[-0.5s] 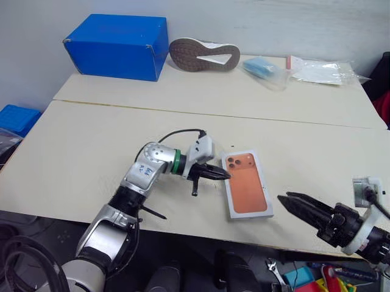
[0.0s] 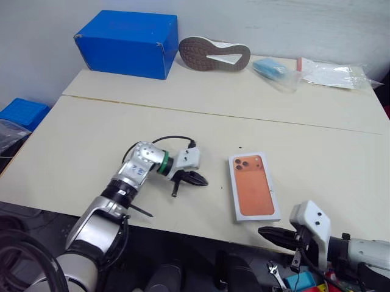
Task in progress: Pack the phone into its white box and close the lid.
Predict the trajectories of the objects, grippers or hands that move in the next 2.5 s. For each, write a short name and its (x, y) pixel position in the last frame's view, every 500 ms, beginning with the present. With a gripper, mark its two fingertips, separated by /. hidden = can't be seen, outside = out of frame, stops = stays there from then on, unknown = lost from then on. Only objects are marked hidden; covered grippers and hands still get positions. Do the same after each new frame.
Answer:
left gripper: (207, 184)/(208, 182) (220, 181)/(221, 179) (225, 178)/(226, 176) (208, 178)/(209, 171) (191, 178)/(193, 165) (169, 181)/(171, 159)
right gripper: (258, 231)/(259, 229) (263, 223)/(264, 221) (268, 210)/(269, 209) (280, 211)/(285, 203) (293, 211)/(300, 197) (313, 207)/(323, 182)

